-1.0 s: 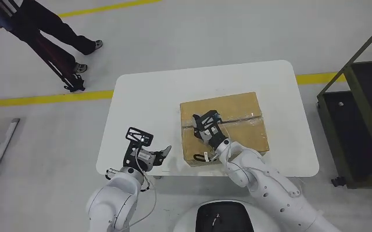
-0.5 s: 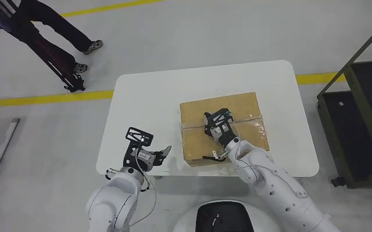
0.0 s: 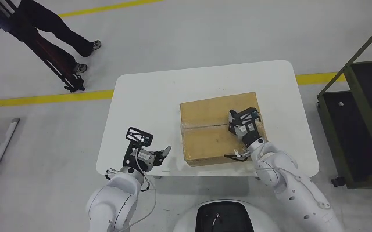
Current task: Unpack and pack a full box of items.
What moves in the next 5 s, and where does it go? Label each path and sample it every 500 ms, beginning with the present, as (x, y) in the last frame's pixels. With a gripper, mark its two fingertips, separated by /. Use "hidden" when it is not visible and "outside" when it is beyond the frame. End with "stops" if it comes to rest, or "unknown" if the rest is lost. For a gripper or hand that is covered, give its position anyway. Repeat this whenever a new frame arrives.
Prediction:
brown cardboard box: (224, 129) (224, 129) (224, 129) (224, 129) (224, 129) (224, 129) (224, 129) (224, 129) (237, 128) stops
robot's right gripper: (229, 112)/(229, 112) (263, 102)/(263, 102) (206, 111)/(206, 111) (179, 119)/(179, 119) (187, 116)/(188, 116) (199, 118)/(200, 117) (218, 115)/(219, 115) (240, 113)/(240, 113) (283, 102)/(283, 102) (326, 105)/(327, 105) (336, 133)/(337, 133)

